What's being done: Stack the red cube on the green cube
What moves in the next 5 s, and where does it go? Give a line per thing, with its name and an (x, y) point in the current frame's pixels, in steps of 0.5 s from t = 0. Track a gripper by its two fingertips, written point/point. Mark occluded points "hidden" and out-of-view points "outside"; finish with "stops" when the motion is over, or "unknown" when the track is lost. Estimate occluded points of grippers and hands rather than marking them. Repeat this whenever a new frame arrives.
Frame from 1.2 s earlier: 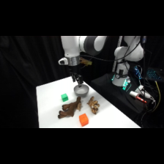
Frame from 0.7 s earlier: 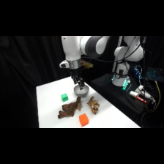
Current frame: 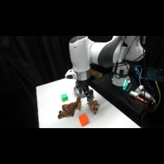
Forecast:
red cube: (84, 120) (84, 120) (84, 120) (84, 120) (84, 120) (83, 120) (83, 119) (80, 111) (74, 100) (67, 93) (63, 91)
gripper: (81, 93)/(88, 101) (80, 101)/(88, 110) (79, 109)/(87, 118) (79, 113)/(86, 123) (81, 115)/(88, 125) (82, 118)/(86, 124) (82, 117)/(85, 122) (81, 109)/(85, 114) (73, 98)/(77, 102) (66, 91)/(68, 95) (63, 89)/(65, 92)

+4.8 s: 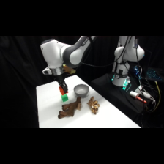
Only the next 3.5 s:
red cube: (63, 90) (63, 91) (63, 92) (63, 93) stops
gripper: (63, 90)/(66, 93) (62, 88)/(65, 91) (62, 90)/(64, 93) (63, 92)/(65, 95) (63, 93)/(66, 96) (62, 92)/(67, 96) (60, 89)/(64, 93) (59, 82)/(64, 86)

